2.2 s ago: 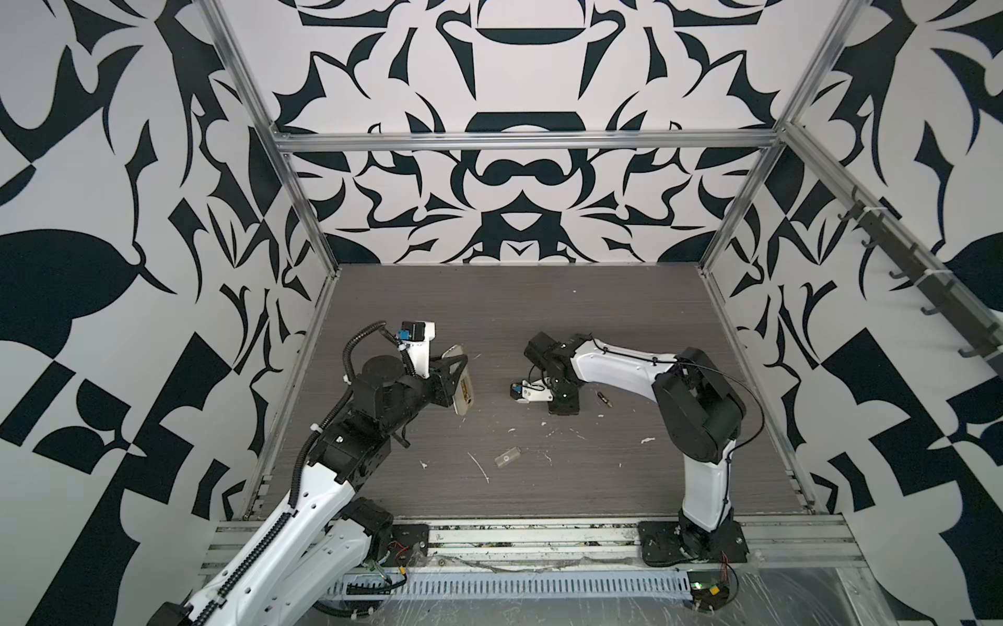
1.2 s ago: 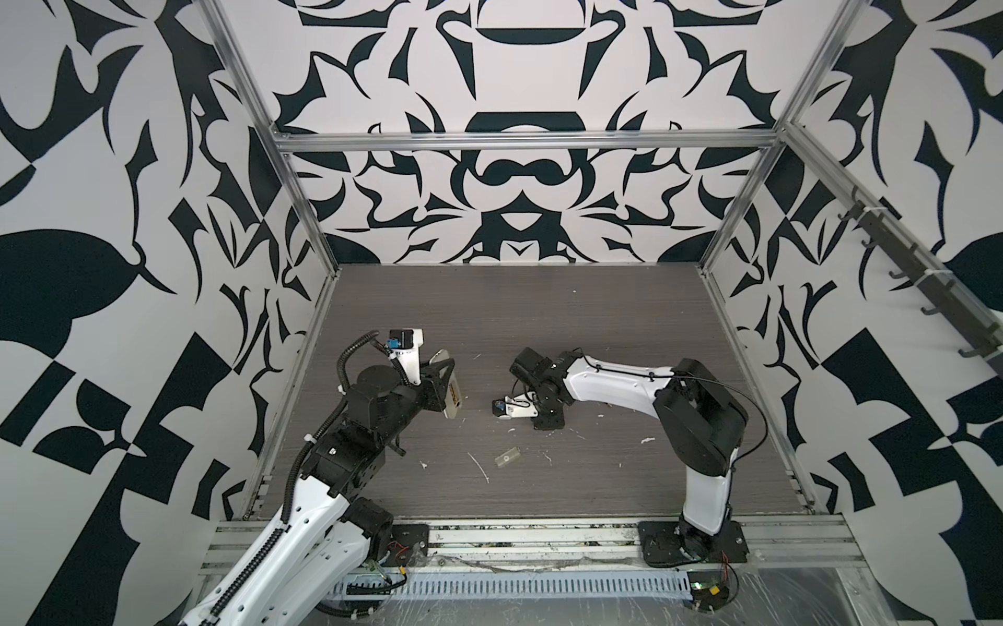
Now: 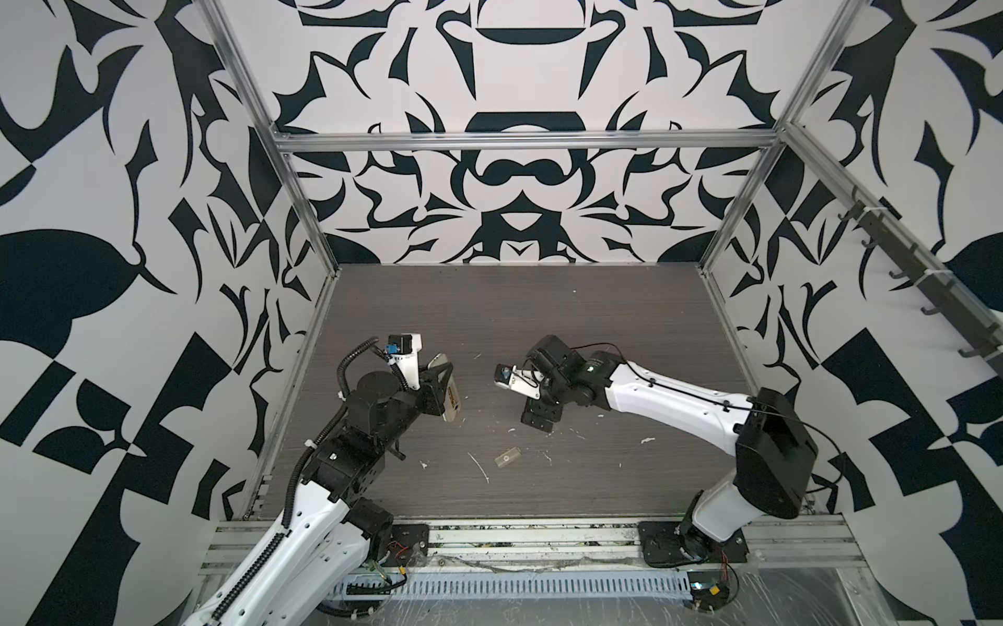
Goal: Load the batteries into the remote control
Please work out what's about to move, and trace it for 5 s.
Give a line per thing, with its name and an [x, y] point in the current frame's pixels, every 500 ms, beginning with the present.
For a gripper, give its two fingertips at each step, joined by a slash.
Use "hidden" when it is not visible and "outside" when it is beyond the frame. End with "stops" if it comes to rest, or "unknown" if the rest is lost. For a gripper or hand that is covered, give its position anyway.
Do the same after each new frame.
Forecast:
robot's right gripper: [523, 419]/[533, 379] [510, 380]/[544, 357] [545, 378]/[578, 397] [536, 397]/[567, 425] [540, 393]/[566, 422] [535, 405]/[556, 429] [534, 406]/[550, 425] [532, 411]/[548, 427] [531, 413]/[544, 426] [535, 416]/[546, 427] [538, 420]/[547, 427]

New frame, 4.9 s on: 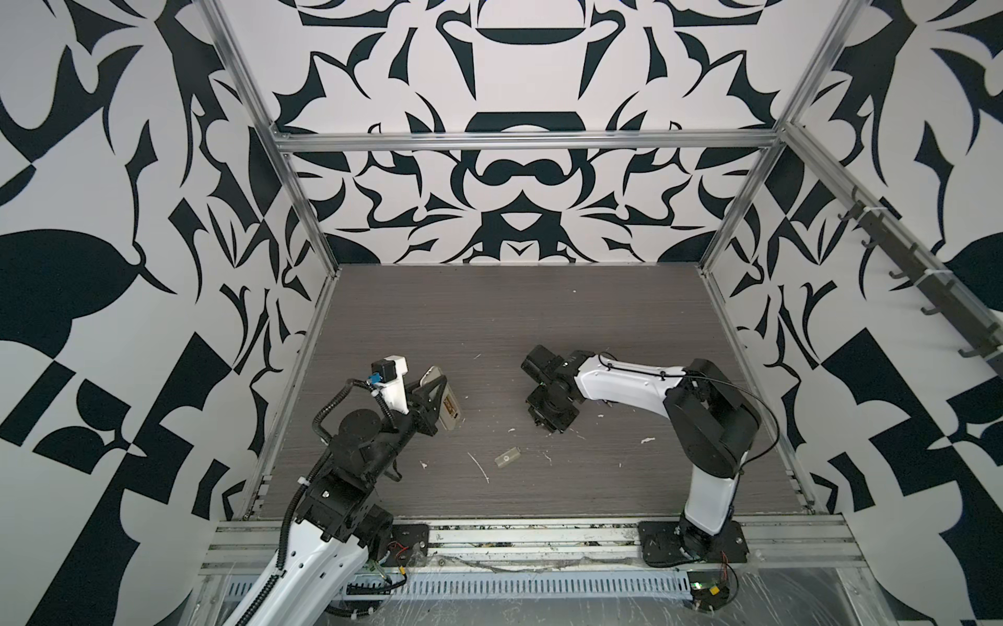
beige remote control: [444, 399] [447, 402] [449, 405] [462, 410] [467, 411] stops
small black battery: [541, 419] [544, 424] [549, 427] [558, 423] stops
robot's left gripper: [437, 377]/[445, 378] [443, 381]/[450, 382] [445, 383]/[453, 384] [464, 385]/[471, 387] [469, 387]/[476, 388] stops
robot's right gripper: [538, 419]/[547, 427] [545, 422]/[553, 427] [551, 423]/[553, 424] [565, 417]/[568, 417] stops

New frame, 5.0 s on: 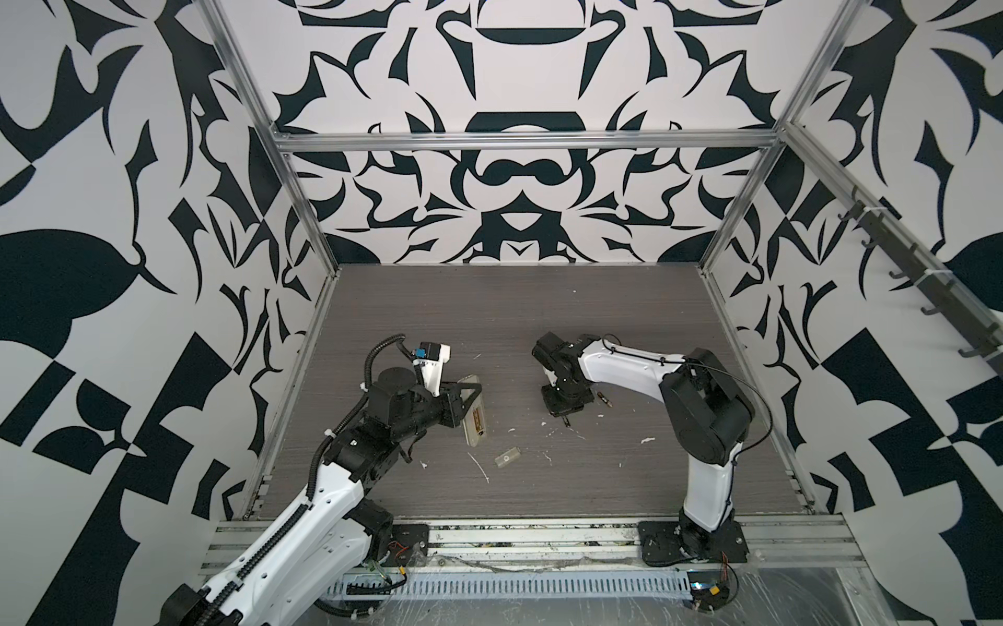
beige remote control: [473, 408] [473, 407] [475, 407] [475, 406] [474, 405] [473, 402] [472, 399] [472, 396] [472, 392] [473, 387] [474, 384]
small black battery: [566, 419] [566, 419] [563, 416] [560, 408] [554, 399] [543, 387] [530, 377] [518, 373] [506, 378] [495, 390] [493, 387]
robot's left gripper: [473, 386]/[480, 387] [473, 383]/[479, 385] [474, 383]/[481, 384] [474, 383]/[481, 384] [474, 381]/[480, 382] [472, 378]/[478, 379] [471, 375]/[477, 376] [470, 373]/[476, 374] [468, 368]/[475, 368] [467, 362]/[473, 361] [468, 360]/[474, 359]
robot's right gripper: [561, 413]/[565, 411] [561, 413]/[564, 412] [558, 409]/[561, 408] [555, 399]/[558, 398] [549, 388]/[551, 387] [539, 376]/[542, 375] [526, 364]/[528, 363] [514, 361]/[516, 360] [501, 365]/[502, 363] [491, 377]/[492, 375] [488, 375]/[489, 373]

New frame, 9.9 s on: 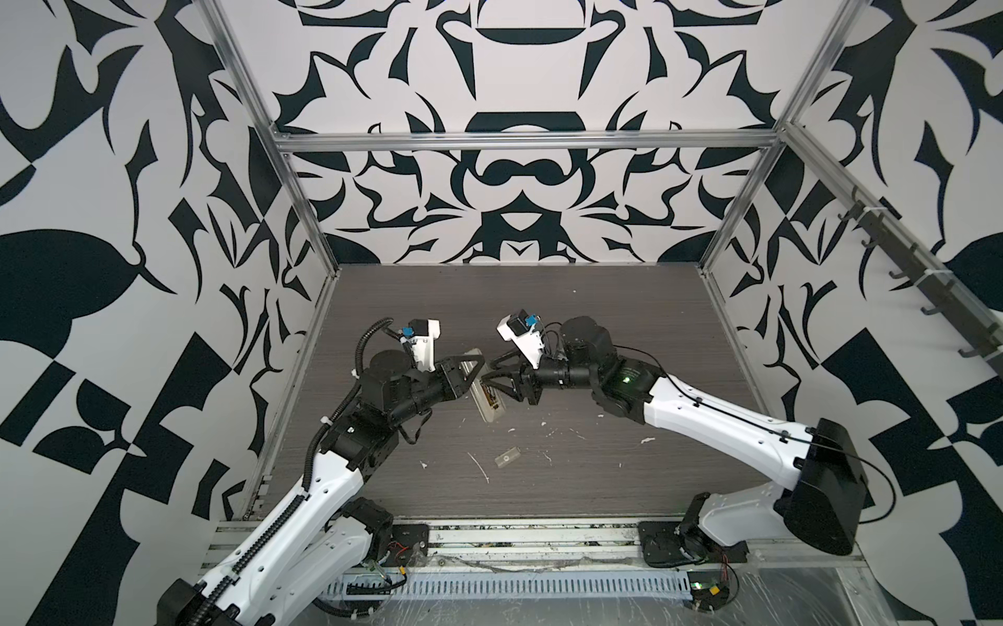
beige remote control: [481, 385] [483, 392] [485, 398] [489, 405] [489, 410] stops
small black battery: [489, 394] [489, 400] [490, 406] [494, 412] [494, 418] stops
robot's left gripper: [478, 361]/[484, 360] [477, 369]/[483, 368] [482, 374]/[488, 374] [489, 380]/[494, 379] [491, 385]/[496, 385] stops
robot's right gripper: [482, 379]/[490, 366] [502, 380]/[509, 363] [513, 386]/[519, 362] [506, 400]/[513, 367] [498, 410]/[501, 385] [497, 410]/[498, 396] [498, 410]/[499, 399] [497, 414]/[497, 402] [496, 415]/[496, 405] stops

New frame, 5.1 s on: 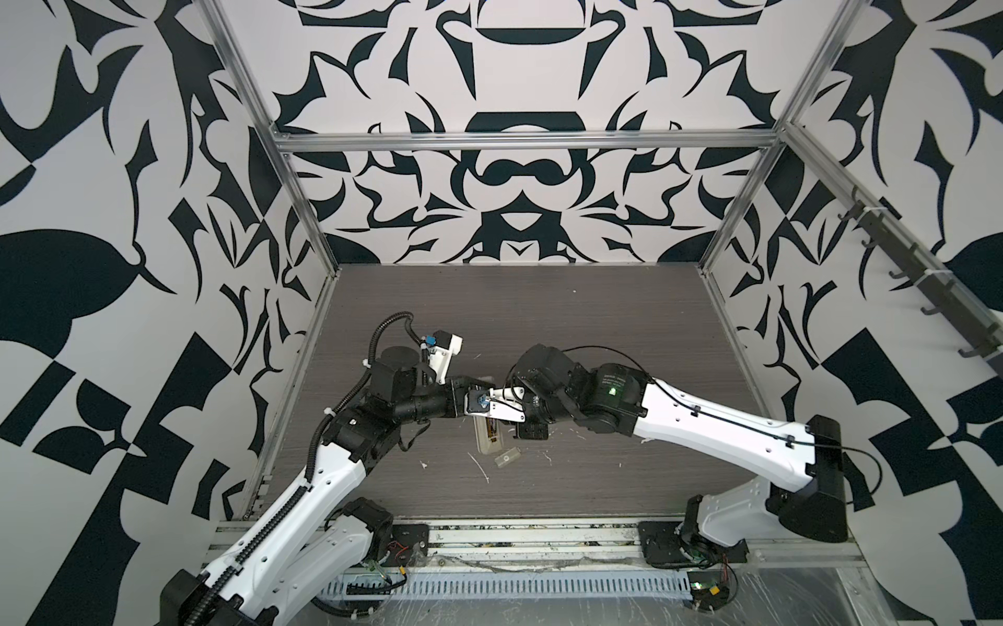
beige remote control: [487, 416] [486, 418] [486, 419] [486, 420] [486, 421] [486, 415] [483, 410] [483, 398] stops
small black battery: [492, 426] [491, 427] [490, 428] [489, 429] [489, 430] [489, 426] [487, 419] [487, 407] stops
robot's left gripper: [490, 390]/[495, 389] [488, 391]/[494, 390] [487, 392]/[493, 392] [488, 392]/[493, 392] [488, 394]/[493, 393] [486, 387]/[491, 387] [483, 384]/[488, 383] [479, 373]/[485, 373] stops
robot's right gripper: [494, 417]/[494, 410] [492, 417]/[492, 412] [491, 418]/[491, 414] [490, 420]/[490, 415] [489, 419]/[489, 416] [491, 421]/[491, 411] [501, 414]/[505, 397] [500, 397]/[509, 381] [492, 403]/[502, 390] stops

